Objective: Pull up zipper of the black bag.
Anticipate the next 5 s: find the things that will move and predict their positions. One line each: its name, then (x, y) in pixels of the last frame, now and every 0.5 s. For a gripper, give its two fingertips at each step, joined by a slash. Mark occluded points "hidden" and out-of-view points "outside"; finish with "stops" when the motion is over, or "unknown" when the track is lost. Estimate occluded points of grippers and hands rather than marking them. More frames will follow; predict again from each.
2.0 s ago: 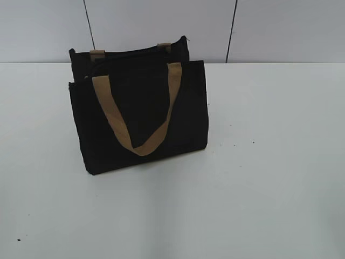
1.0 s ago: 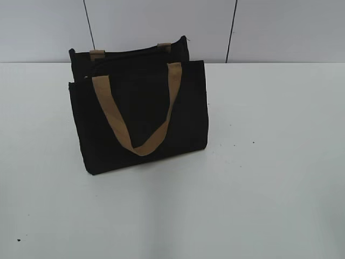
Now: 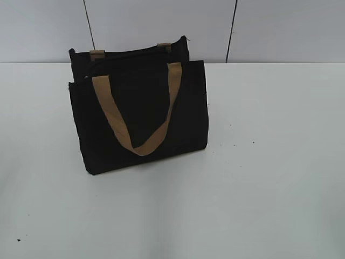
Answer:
silver zipper pull: (86, 78) (86, 78) (86, 78) (86, 78) (86, 77) (81, 75) (75, 73) (69, 71) (68, 65) (66, 60) hidden
robot's left gripper: outside outside/(14, 94) (36, 102)/(48, 112) (70, 100)/(79, 111) (87, 114)/(95, 126) (89, 115)/(95, 126) (92, 119)/(92, 120) (77, 97)/(77, 98) (75, 90)/(76, 91) stops
robot's right gripper: outside outside outside outside outside outside outside outside (323, 23)/(337, 8) (128, 0)/outside (50, 63)/(45, 38)

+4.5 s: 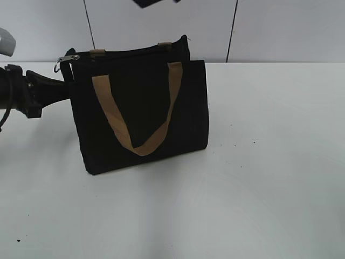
black bag with tan handles: (138, 108) (138, 108) (138, 108) (138, 108) (138, 108) (138, 108) (138, 109) (131, 108) (135, 104) (140, 104) (139, 106)
silver zipper pull: (66, 60) hidden hidden hidden hidden hidden hidden (61, 48) (92, 45) (125, 46) (147, 51)
robot's left gripper: (75, 90)/(76, 91) (75, 90)/(76, 91) (75, 91)/(76, 91) (72, 88)/(73, 88) (71, 85)/(71, 85) (70, 85)/(71, 86) (70, 87)/(70, 88) (68, 100)/(68, 100) (64, 98)/(64, 98) (50, 105)/(51, 105) (42, 96)/(42, 97)
robot's right gripper: (122, 1)/outside (49, 64)/(44, 40) (49, 75)/(41, 52) (51, 77)/(44, 55) (55, 64)/(52, 50) (53, 59)/(52, 57) (51, 51)/(52, 50) (47, 29)/(47, 29) (93, 26)/(93, 26) (138, 29)/(138, 29) (173, 34)/(173, 34)

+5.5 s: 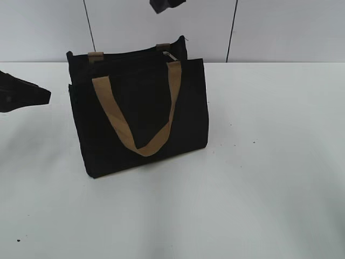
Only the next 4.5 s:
robot's left gripper: (38, 85)/(51, 93) outside/(13, 79) outside outside stops
robot's right gripper: (161, 12)/outside (185, 41)/(202, 16) (299, 4)/outside outside outside stops

